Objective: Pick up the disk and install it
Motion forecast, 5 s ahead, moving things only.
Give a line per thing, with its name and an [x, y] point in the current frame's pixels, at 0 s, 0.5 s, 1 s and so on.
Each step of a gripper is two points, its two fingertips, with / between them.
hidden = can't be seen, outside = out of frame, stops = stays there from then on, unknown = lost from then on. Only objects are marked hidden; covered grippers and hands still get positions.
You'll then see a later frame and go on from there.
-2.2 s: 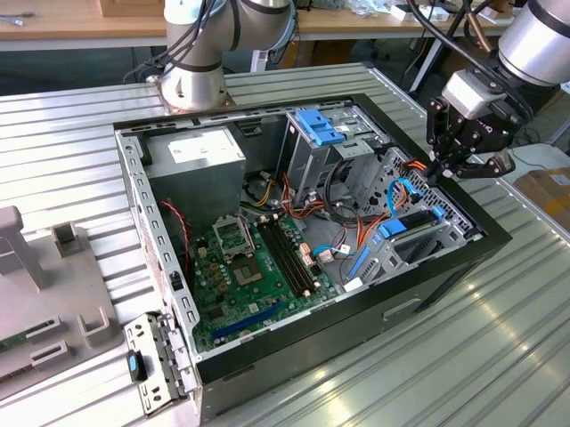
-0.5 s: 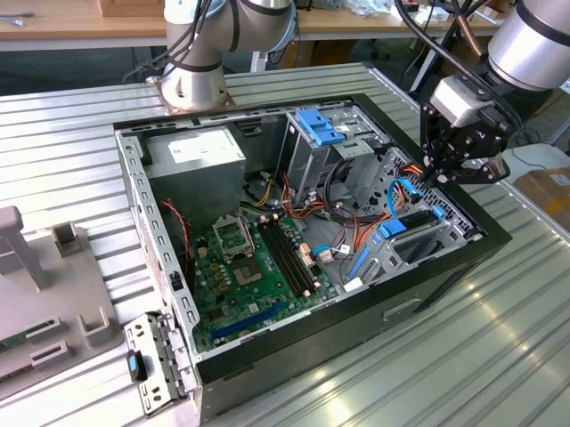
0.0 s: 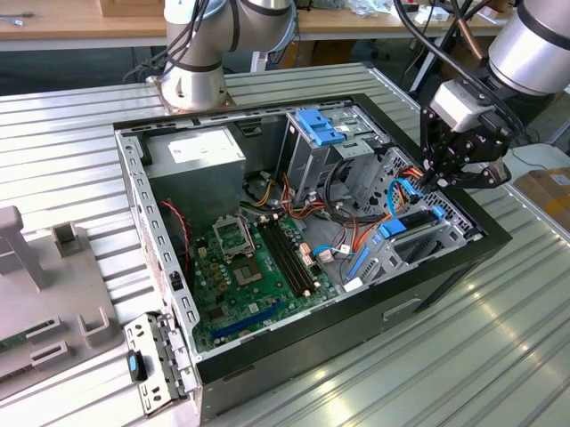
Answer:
black SATA power connector with coloured wires: [424, 187] [422, 191] [421, 193] [421, 194] [420, 197] [420, 200] stops
black two-finger gripper: [420, 185]/[426, 189] [418, 189]/[424, 193] [418, 191]/[423, 195] [418, 192]/[423, 197] [417, 195]/[422, 199] [416, 198]/[421, 202] stops

